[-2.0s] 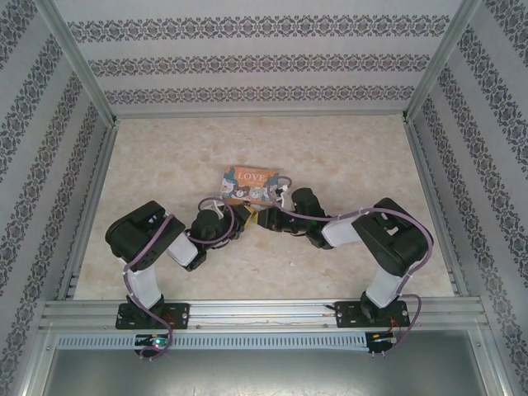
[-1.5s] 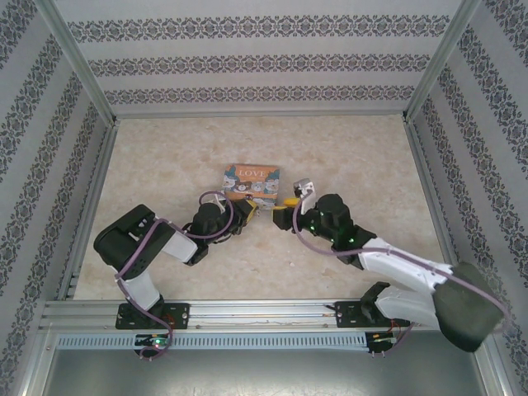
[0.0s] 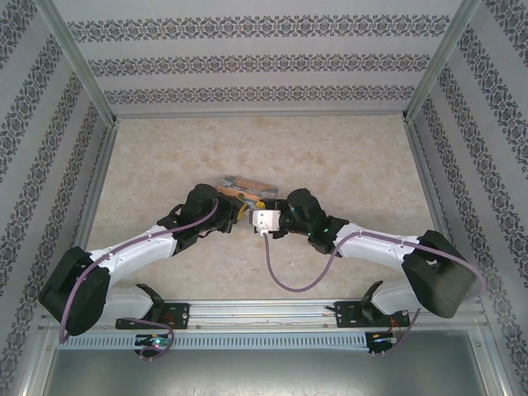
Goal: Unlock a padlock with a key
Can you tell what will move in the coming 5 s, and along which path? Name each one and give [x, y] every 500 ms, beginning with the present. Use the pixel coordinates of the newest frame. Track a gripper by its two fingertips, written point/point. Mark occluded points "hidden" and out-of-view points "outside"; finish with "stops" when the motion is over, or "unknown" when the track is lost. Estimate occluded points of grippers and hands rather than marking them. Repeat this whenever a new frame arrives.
orange LOVE tin box: [246, 191] [246, 191] [247, 190] [247, 190] [247, 190] [249, 191] [252, 192] [252, 192] [253, 194] [262, 193] [262, 191]
small blue padlock: [243, 203] [243, 203] [243, 202] [242, 201] [242, 202] [246, 208] [249, 214] [251, 217] [255, 218] [270, 215] [271, 215]
small silver key: [247, 214] [246, 214] hidden hidden hidden hidden hidden [258, 224] [261, 224] [275, 222] [276, 221]
robot's left gripper: [245, 205]/[245, 203] [245, 205]/[246, 204] [246, 206]/[246, 204] [245, 205]/[245, 203] [245, 203]/[245, 202] [246, 209]/[246, 208] [250, 218]/[251, 217] [253, 217]/[254, 214] [231, 212]/[239, 201] [220, 192]/[233, 186] [216, 189]/[233, 186]
robot's right gripper: [255, 218]/[256, 206] [250, 212]/[251, 206] [247, 212]/[248, 209] [247, 208]/[247, 208] [247, 206]/[247, 206] [248, 213]/[248, 213] [253, 222]/[253, 222] [255, 222]/[255, 222] [260, 225]/[261, 225] [274, 222]/[274, 222] [275, 221]/[275, 221]

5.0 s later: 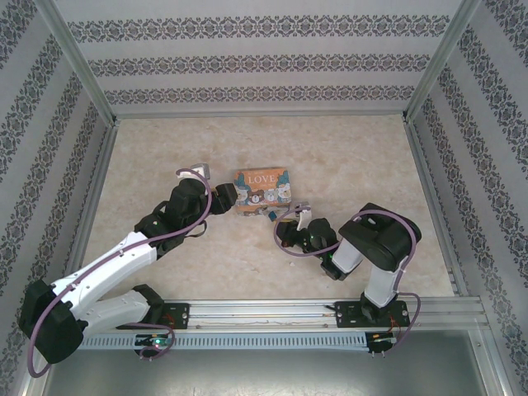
robot's left gripper: [216, 189]/[233, 186] [211, 192]/[230, 188] [202, 187]/[225, 182] [210, 189]/[230, 182] [228, 193]/[243, 186] [232, 196]/[246, 191] [237, 206]/[250, 200] [229, 201]/[244, 195] [235, 176]/[246, 172] [249, 181]/[258, 179] [249, 188]/[258, 186]
robot's right gripper: [275, 221]/[275, 221] [276, 220]/[278, 220] [283, 214]/[291, 213] [281, 203]/[299, 204] [271, 205]/[287, 207] [267, 199]/[282, 200] [267, 194]/[282, 193] [276, 194]/[291, 194] [281, 204]/[291, 204] [272, 209]/[279, 210] [271, 207]/[276, 208]

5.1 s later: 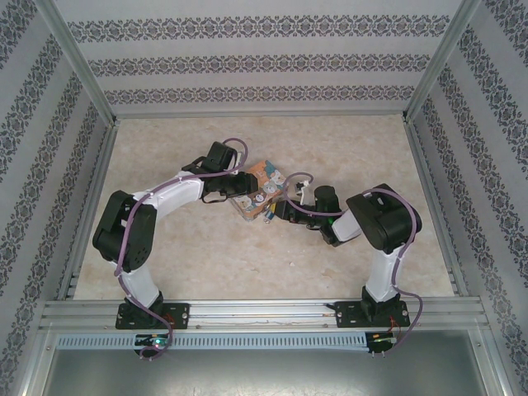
small blue padlock: [269, 214] [269, 214] [269, 214] [268, 213] [269, 211] [270, 208] [274, 204] [284, 201] [292, 201] [296, 217] [298, 245]
small silver key: [267, 221] [266, 220] [266, 220] [266, 221] [266, 219] [266, 215] [268, 211] [278, 208] [288, 209] [294, 226] [298, 255]
robot's left gripper: [249, 188]/[258, 186] [249, 188]/[258, 186] [249, 188]/[258, 186] [249, 188]/[258, 186] [249, 188]/[258, 186] [249, 187]/[258, 185] [249, 187]/[258, 185] [246, 187]/[257, 184] [220, 180]/[236, 178] [182, 189]/[207, 185] [161, 193]/[191, 186]
robot's right gripper: [271, 206]/[276, 207] [270, 205]/[273, 206] [267, 205]/[271, 205] [269, 206]/[270, 206] [271, 206]/[271, 206] [273, 203]/[273, 203] [276, 197]/[276, 197] [289, 195]/[289, 196] [297, 191]/[297, 191] [300, 204]/[300, 204] [299, 240]/[299, 239]

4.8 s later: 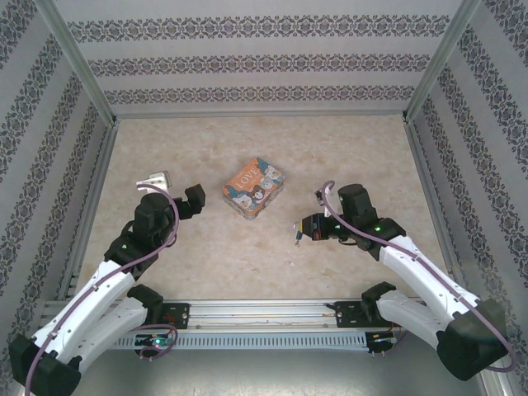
small blue padlock: [298, 233] [298, 258] [297, 265] stops
small silver key: [297, 243] [298, 267] [298, 275] stops
robot's left gripper: [167, 190]/[196, 184] [155, 199]/[185, 190] [152, 202]/[182, 193] [150, 202]/[180, 193] [149, 202]/[180, 193] [146, 196]/[178, 189] [140, 189]/[170, 179] [147, 191]/[176, 183] [142, 188]/[171, 181] [149, 185]/[178, 180] [155, 187]/[183, 185]
robot's right gripper: [299, 226]/[299, 226] [299, 252]/[299, 252] [296, 258]/[296, 258] [292, 259]/[292, 259] [290, 259]/[292, 259] [289, 243]/[297, 243] [307, 204]/[325, 202] [340, 184]/[369, 184] [343, 182]/[372, 181] stops

